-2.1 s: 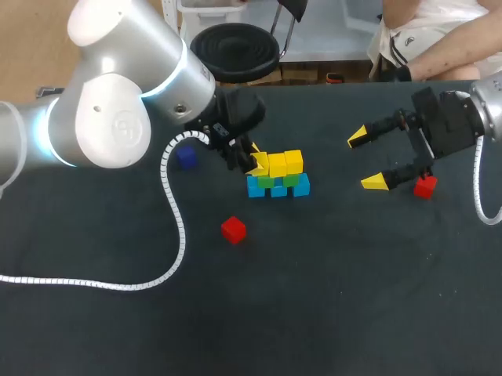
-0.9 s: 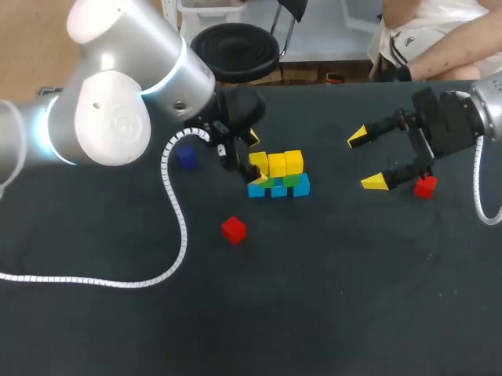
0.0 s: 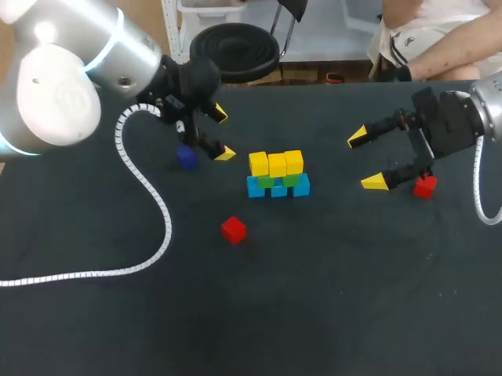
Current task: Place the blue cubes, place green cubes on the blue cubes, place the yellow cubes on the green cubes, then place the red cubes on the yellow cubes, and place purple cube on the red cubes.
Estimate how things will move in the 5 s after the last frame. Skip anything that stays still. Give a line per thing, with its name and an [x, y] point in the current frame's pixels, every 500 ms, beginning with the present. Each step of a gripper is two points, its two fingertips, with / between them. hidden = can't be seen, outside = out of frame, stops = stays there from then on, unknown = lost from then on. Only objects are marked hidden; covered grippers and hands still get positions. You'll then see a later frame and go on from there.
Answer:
robot's left gripper: [223, 120]/[229, 155] [214, 127]/[220, 161] [215, 126]/[222, 160] [217, 130]/[224, 164] [206, 131]/[207, 166] [200, 131]/[204, 169] stops
robot's right gripper: [362, 182]/[350, 145] [362, 182]/[350, 145] [362, 182]/[350, 145] [362, 182]/[350, 145] [362, 182]/[350, 145] [362, 182]/[350, 145] [373, 169]/[362, 132] [432, 202]/[425, 161] [447, 222]/[444, 176] [454, 215]/[457, 173] outside

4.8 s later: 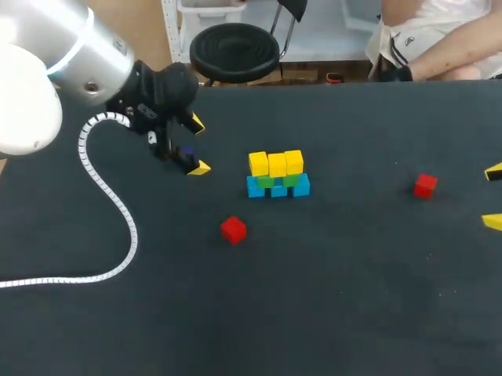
red cube: [425, 186] [425, 186] [425, 186] [425, 186] [425, 186] [425, 186] [425, 186] [425, 186] [425, 186] [425, 180] [426, 174]
robot's right gripper: [485, 219]/[488, 177] [500, 214]/[499, 176] [471, 210]/[470, 175] [443, 214]/[446, 180] [445, 208]/[447, 175] [438, 203]/[438, 171] [432, 203]/[432, 172] [431, 199]/[431, 169] [424, 195]/[422, 166] [427, 196]/[426, 175] [428, 191]/[425, 180]

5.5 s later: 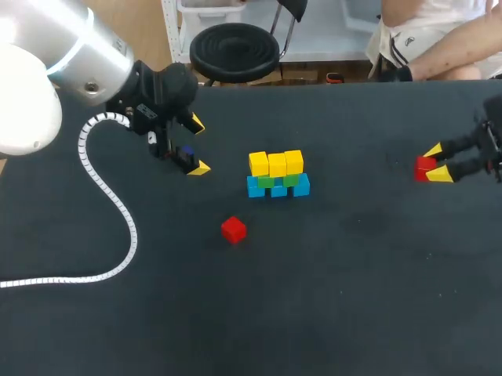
red cube: [426, 168] [428, 170] [424, 168] [363, 138] [334, 135] [314, 139] [300, 143] [296, 147] [293, 152] [289, 152] [287, 149]
robot's right gripper: [428, 176]/[425, 163] [430, 177]/[427, 164] [427, 175]/[424, 162] [367, 140]/[362, 127] [329, 143]/[325, 131] [307, 149]/[303, 137] [305, 146]/[301, 134] [293, 153]/[288, 141] [294, 160]/[290, 148] [294, 159]/[290, 148] [290, 154]/[287, 143]

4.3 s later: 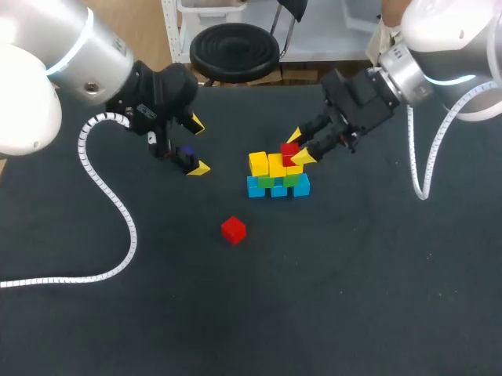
red cube: [290, 154] [288, 150] [286, 149] [284, 145] [286, 150] [288, 154] [289, 153] [288, 152] [288, 152] stops
robot's right gripper: [294, 160]/[290, 149] [291, 154]/[287, 143] [290, 154]/[286, 143] [288, 150]/[283, 138] [290, 157]/[286, 145] [292, 161]/[288, 149] [293, 158]/[289, 147] [291, 157]/[287, 145] [291, 158]/[288, 147] [293, 163]/[285, 141] [297, 165]/[288, 136]

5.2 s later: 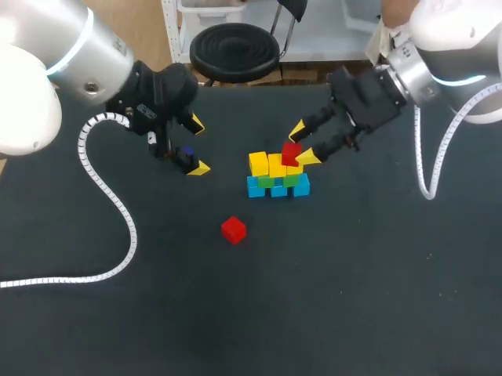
red cube: [292, 154] [275, 193] [254, 204] [233, 215] [212, 226] stops
robot's left gripper: [199, 132]/[204, 169] [199, 132]/[204, 169] [199, 132]/[204, 169] [199, 132]/[204, 169] [200, 134]/[202, 173] [179, 153]/[179, 193] [180, 157]/[180, 197] [176, 166]/[173, 206] [185, 191]/[183, 232] [200, 206]/[197, 246] [209, 207]/[206, 246]
robot's right gripper: [299, 161]/[293, 140] [309, 157]/[309, 157] [325, 160]/[325, 157] [352, 187]/[351, 154] [358, 200]/[359, 155] [370, 214]/[367, 166] [401, 177]/[391, 133] [396, 173]/[382, 134] stops

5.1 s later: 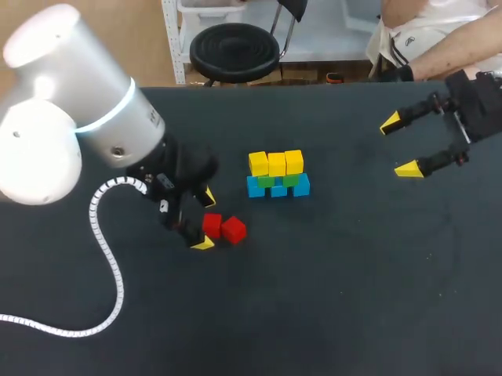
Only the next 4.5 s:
red cube: [212, 226] [212, 226] [212, 226] [212, 226] [212, 218] [211, 198] [211, 177] [212, 168] [215, 166] [217, 164]
robot's left gripper: [209, 206]/[207, 245] [211, 204]/[211, 241] [210, 205]/[210, 241] [209, 206]/[211, 241] [210, 208]/[212, 242] [212, 218]/[212, 229] [206, 172]/[208, 185] [213, 157]/[214, 171] [215, 154]/[216, 168] [215, 154]/[216, 168]

